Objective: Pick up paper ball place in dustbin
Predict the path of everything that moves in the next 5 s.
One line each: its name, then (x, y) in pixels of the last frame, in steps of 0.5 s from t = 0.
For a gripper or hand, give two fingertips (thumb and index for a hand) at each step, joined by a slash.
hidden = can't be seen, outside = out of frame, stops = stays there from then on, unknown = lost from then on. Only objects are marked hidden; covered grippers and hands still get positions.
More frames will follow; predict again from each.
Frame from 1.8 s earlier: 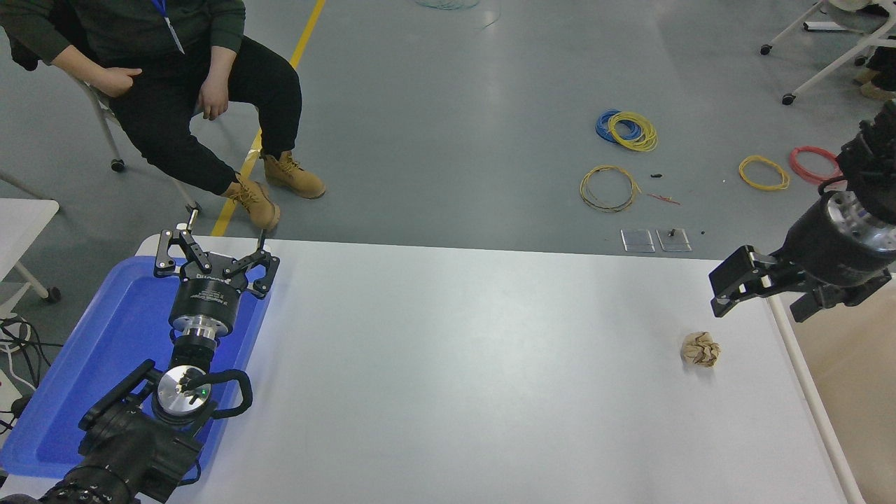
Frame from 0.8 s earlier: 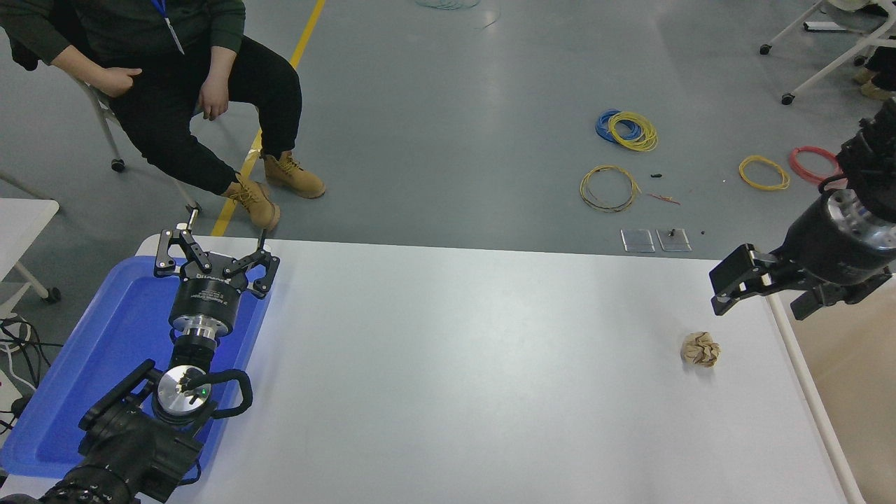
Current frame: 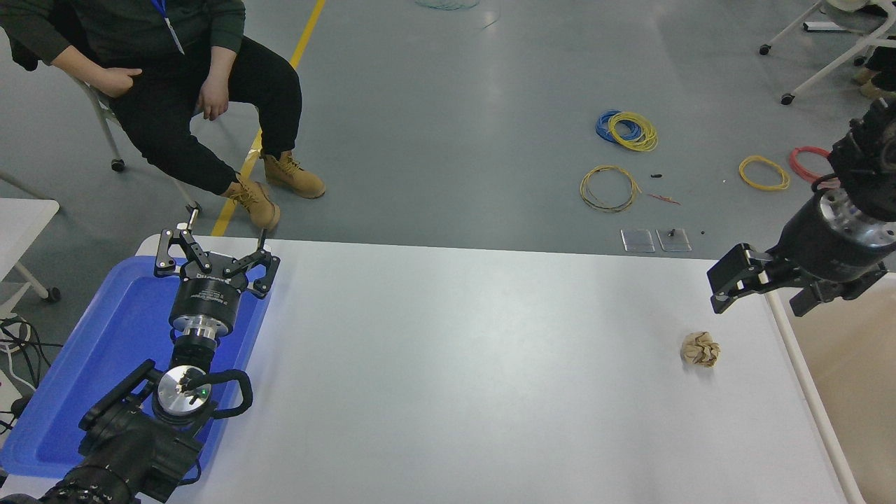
crumpled brown paper ball: (700, 350) (700, 350) (700, 350) (700, 350) (700, 350) (700, 350) (700, 350) (700, 350) (699, 349) (693, 344) (704, 329)
robot's right gripper: (720, 305)/(794, 309) (725, 297)/(799, 300) (760, 270)/(833, 277) (783, 268)/(854, 281) (730, 289)/(793, 299) (703, 313)/(761, 320) (681, 332)/(737, 338) (679, 333)/(732, 339) (683, 340)/(721, 345) (689, 343)/(696, 343) (706, 323)/(706, 323)

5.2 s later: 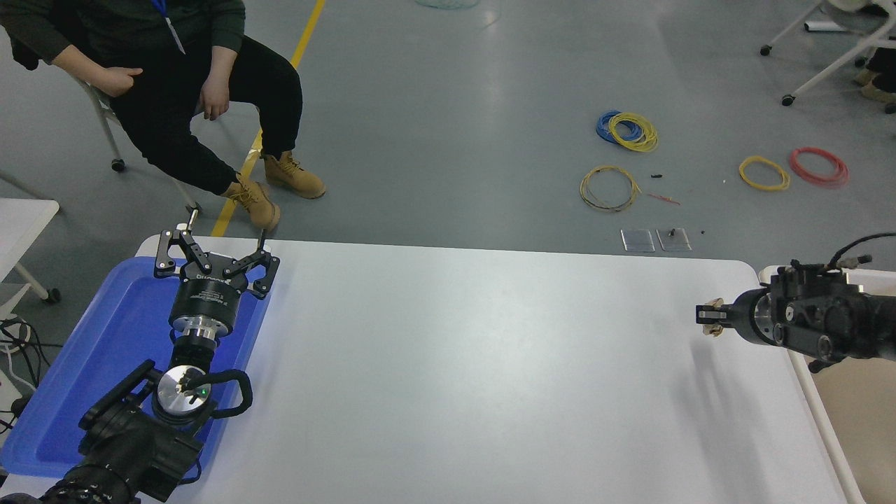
crumpled brown paper ball: (715, 318) (777, 267) (821, 223) (833, 208) (857, 215) (895, 228) hidden hidden (882, 367) (875, 369) hidden
robot's right gripper: (727, 306)/(727, 306) (783, 260)/(783, 260) (828, 214)/(828, 214) (838, 199)/(838, 199) (852, 206)/(852, 206) outside outside outside outside (874, 358)/outside (863, 338)/outside

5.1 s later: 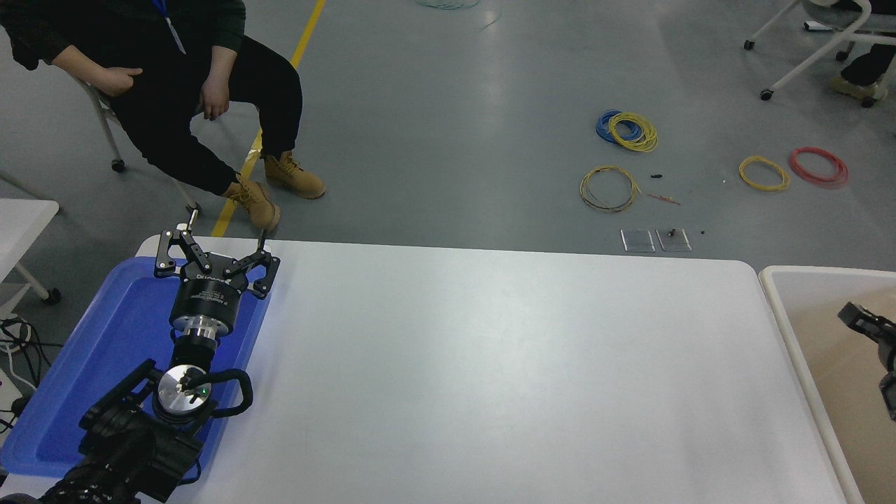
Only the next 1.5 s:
left hand: (141, 71)/(130, 84) (141, 71)/(130, 84) (143, 71)/(132, 84) (189, 75)/(180, 83)
right hand: (196, 112)/(209, 119) (196, 112)/(209, 119) (195, 111)/(206, 119) (223, 113)/(233, 120)
robot's right gripper: (863, 319)/outside (853, 199)/(873, 250) (829, 108)/(803, 164) (833, 98)/(776, 142)

